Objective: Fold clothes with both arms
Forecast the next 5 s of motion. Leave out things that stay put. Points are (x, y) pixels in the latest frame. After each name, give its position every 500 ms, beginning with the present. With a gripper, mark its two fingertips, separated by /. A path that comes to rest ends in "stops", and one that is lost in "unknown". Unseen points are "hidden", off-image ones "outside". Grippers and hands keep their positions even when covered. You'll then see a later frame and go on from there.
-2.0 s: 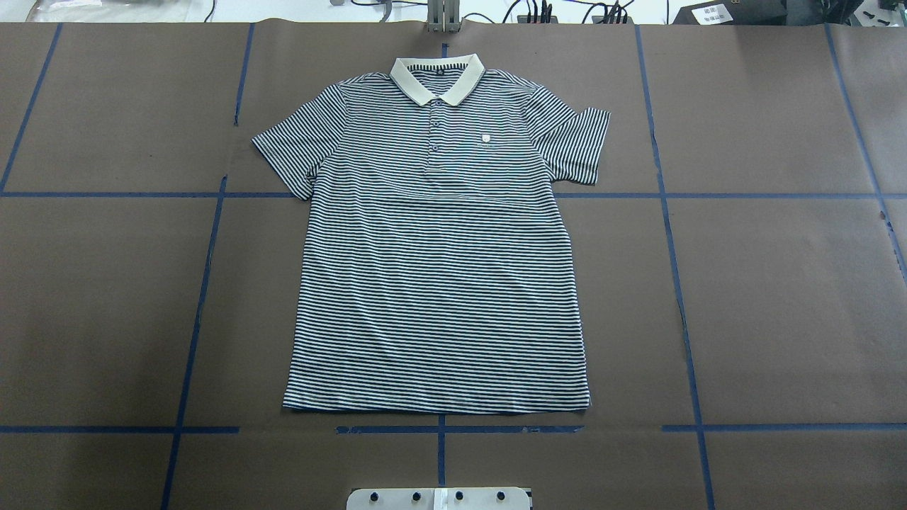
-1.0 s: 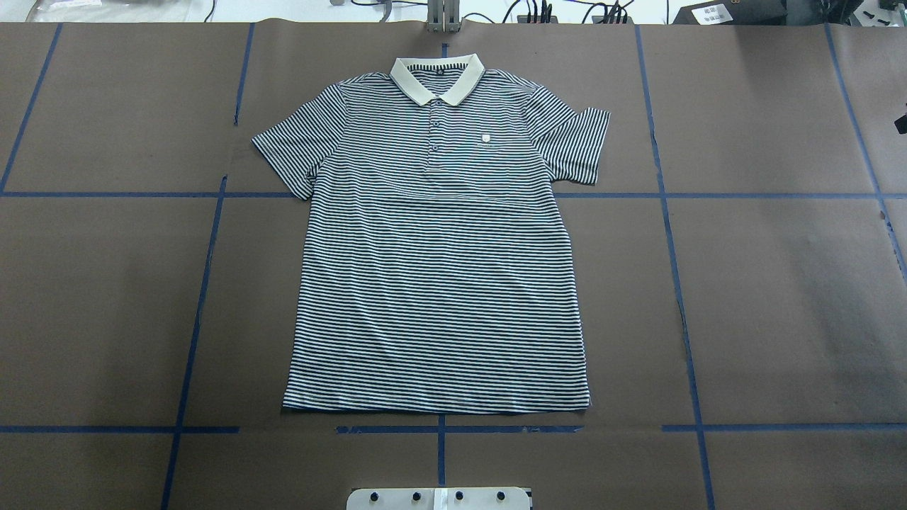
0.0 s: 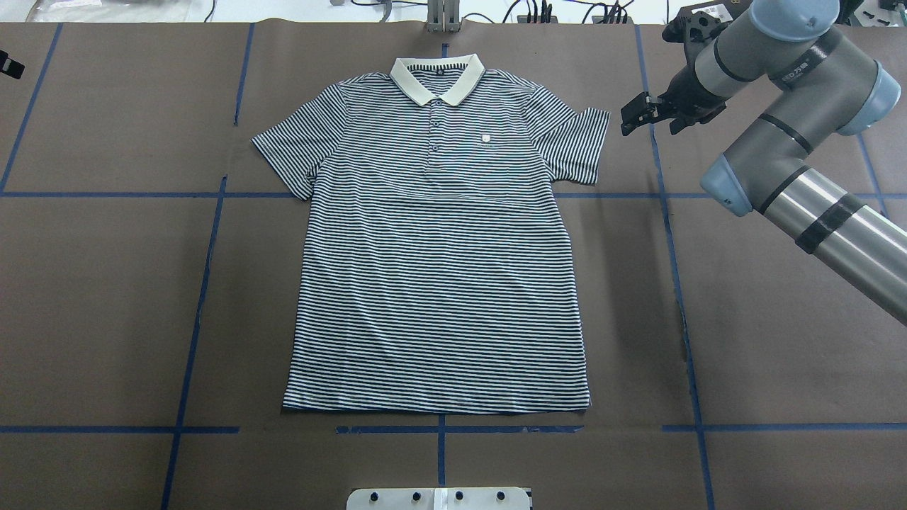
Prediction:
robot's left gripper: outside/(19, 72) outside/(30, 67) (11, 50)/(61, 67) (15, 48)/(64, 65) (15, 47)/(65, 64) (15, 47)/(65, 64) (16, 46)/(66, 63) stops
robot's right gripper: (624, 131)/(668, 130) (621, 123)/(665, 121) (599, 105)/(644, 103) (591, 118)/(631, 115) (585, 121)/(623, 118) (588, 123)/(621, 120) (596, 122)/(606, 121) (590, 116)/(590, 116) (552, 105)/(552, 105) (491, 101)/(491, 101) (469, 99)/(492, 96)

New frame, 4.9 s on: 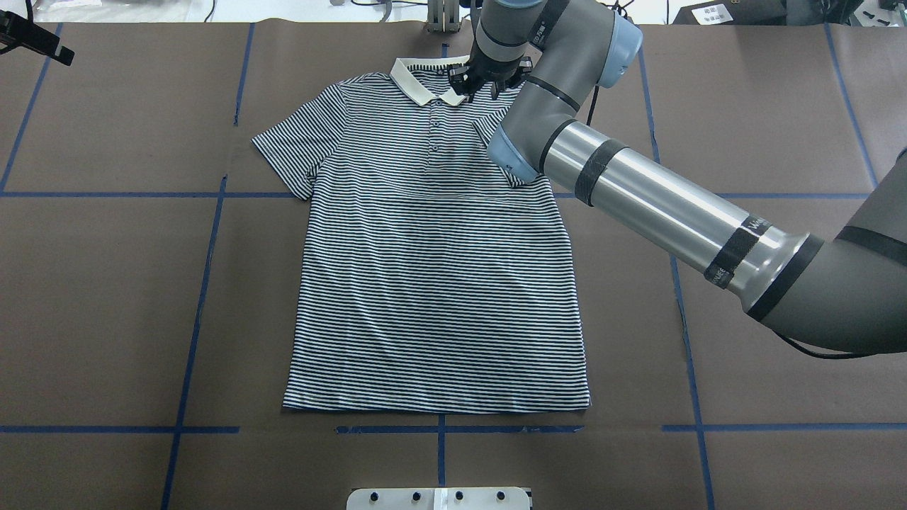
robot's left gripper: (19, 42)/(69, 59) (65, 52)/(116, 63) (172, 103)/(223, 100) (225, 126)/(273, 121) (236, 140)/(282, 136) (241, 144)/(283, 141) (256, 144)/(277, 142) (274, 139)/(275, 139) (323, 125)/(324, 125) (381, 128)/(382, 127) (382, 122)/(398, 117)
robot's right gripper: (470, 99)/(491, 96) (454, 95)/(502, 90) (505, 101)/(560, 102) (565, 126)/(623, 130) (571, 128)/(629, 132) (571, 127)/(629, 131) (571, 127)/(629, 131) (573, 128)/(631, 132) (579, 132)/(636, 135) (584, 135)/(640, 139) (585, 136)/(641, 140)

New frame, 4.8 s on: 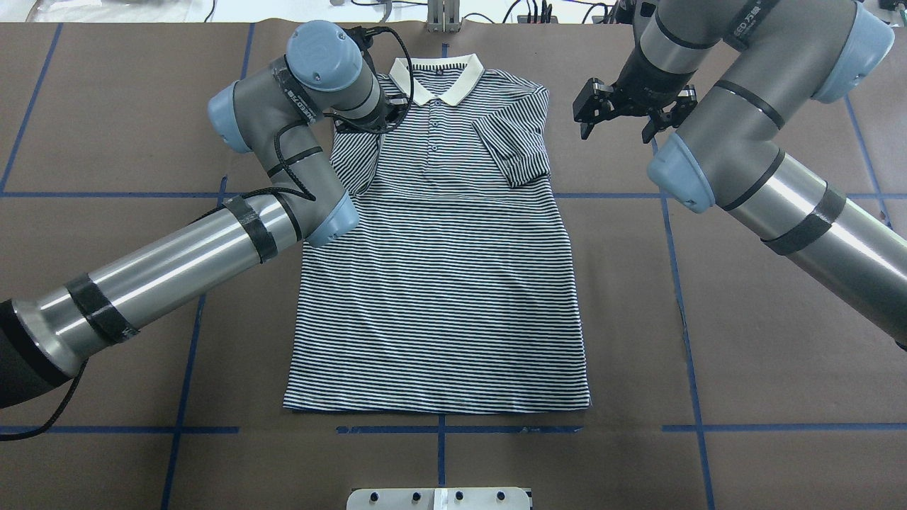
robot's left gripper: (387, 123)/(389, 122) (375, 121)/(414, 109) (326, 161)/(374, 150) (257, 185)/(312, 180) (252, 187)/(308, 181) (256, 186)/(311, 180) (256, 186)/(312, 181) (257, 188)/(313, 182) (261, 225)/(316, 213) (258, 319)/(312, 302) (266, 384)/(320, 363)
robot's right gripper: (585, 136)/(641, 139) (587, 138)/(643, 142) (593, 206)/(649, 210) (564, 325)/(619, 335) (552, 372)/(607, 381) (556, 385)/(611, 393) (566, 393)/(596, 397) (578, 397)/(579, 398) (575, 394)/(576, 394) (570, 387)/(571, 387) (568, 382)/(569, 382)

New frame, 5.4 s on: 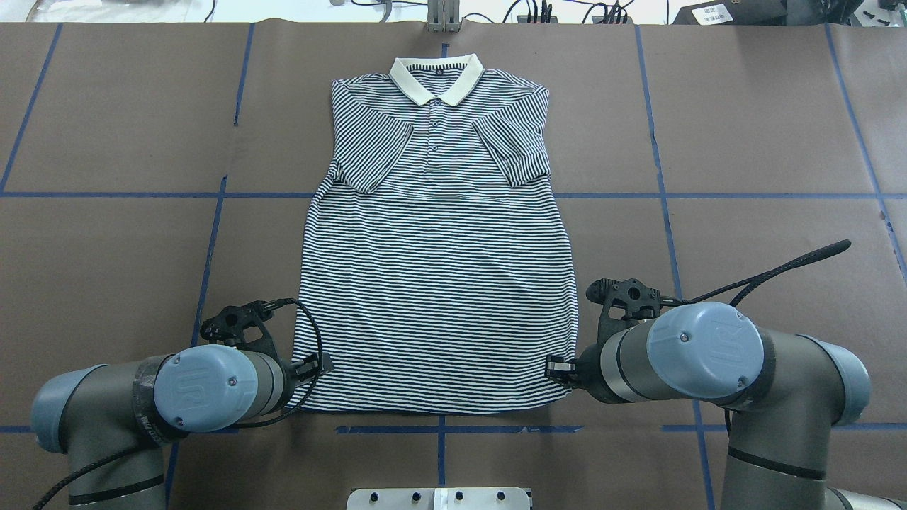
striped polo shirt: (438, 245) (438, 245) (438, 245) (437, 246) (435, 247) (437, 262) (441, 313) (439, 312) (439, 274) (437, 251) (436, 241)
robot's left gripper: (264, 392)/(318, 370) (264, 398)/(316, 377) (267, 402)/(314, 383) (280, 400)/(309, 389) (294, 397)/(296, 397) (297, 408)/(299, 407) (294, 474)/(295, 474) (297, 471)/(299, 471) (288, 295)/(289, 294) (298, 278)/(299, 277) (295, 242)/(296, 241)
robot's right gripper: (567, 380)/(568, 381) (566, 380)/(567, 381) (566, 380)/(567, 380) (566, 380)/(567, 380) (568, 379)/(569, 380) (595, 392)/(596, 392) (608, 460)/(609, 461) (603, 425)/(604, 425) (579, 248)/(580, 248) (571, 228)/(572, 228) (572, 194)/(573, 195)

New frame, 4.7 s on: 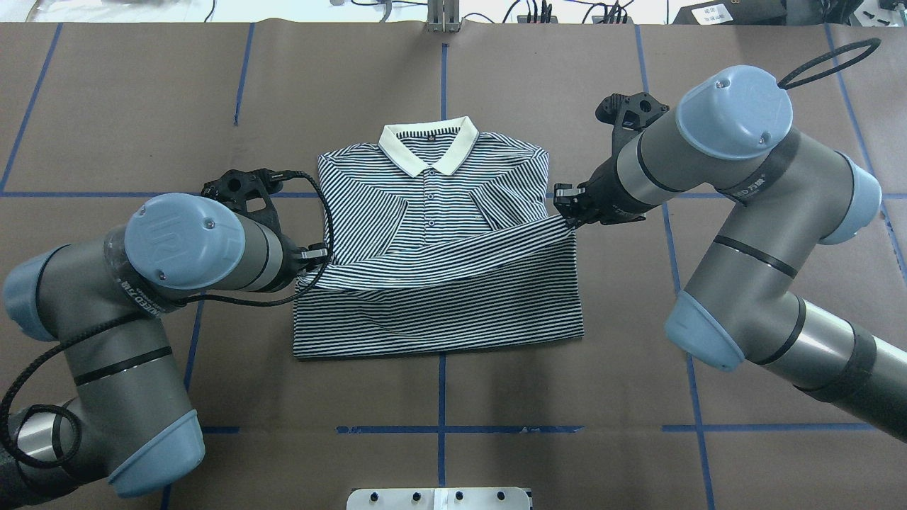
striped polo shirt: (437, 246) (435, 238) (435, 231) (435, 224) stops
robot's left gripper: (301, 269)/(303, 269) (288, 231)/(289, 231) (287, 204)/(288, 203) (296, 182)/(297, 182) (293, 167)/(294, 167) (301, 159)/(302, 159) (303, 158)/(305, 157) (290, 159)/(322, 152) (290, 159)/(341, 147) stops
robot's right gripper: (569, 221)/(571, 221) (571, 183)/(572, 184) (573, 160)/(574, 160) (572, 145)/(573, 145) (562, 137)/(563, 137) (556, 133)/(557, 133) (556, 132)/(558, 133) (543, 130)/(571, 136) (538, 147)/(584, 157) (545, 215)/(592, 227) (535, 263)/(585, 274)

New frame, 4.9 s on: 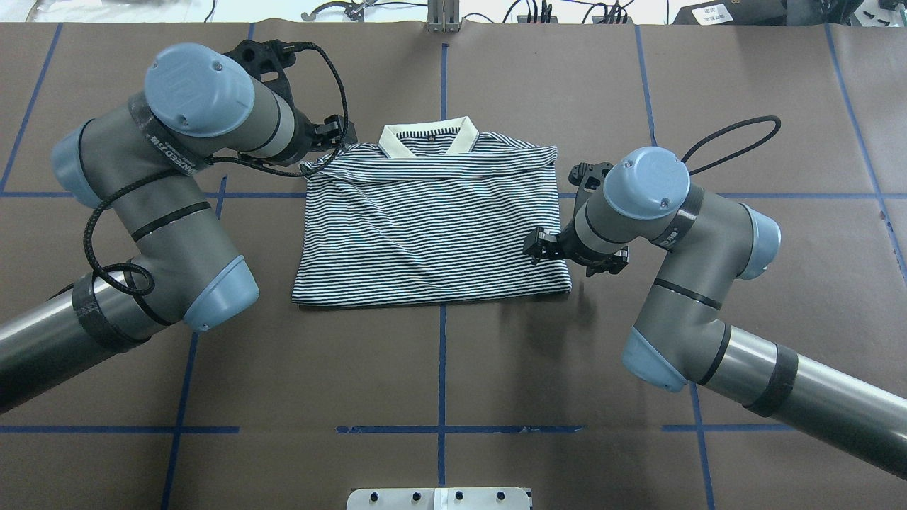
striped polo shirt: (432, 220) (432, 220) (435, 221) (449, 233) (494, 277) (538, 345) stops
robot's left gripper: (289, 159)/(343, 146) (287, 159)/(343, 146) (287, 158)/(343, 145) (289, 158)/(345, 145) (290, 162)/(348, 148) (303, 180)/(362, 167) (338, 306)/(392, 283) (355, 398)/(404, 368) (360, 393)/(404, 364) (363, 388)/(403, 363) (385, 378)/(389, 375)
robot's right gripper: (536, 259)/(585, 270) (534, 281)/(581, 290) (552, 287)/(561, 289) (577, 308)/(580, 309) (641, 410)/(643, 410) (650, 472)/(658, 473) (607, 390)/(658, 403) (596, 319)/(656, 339) (597, 313)/(657, 332) stops

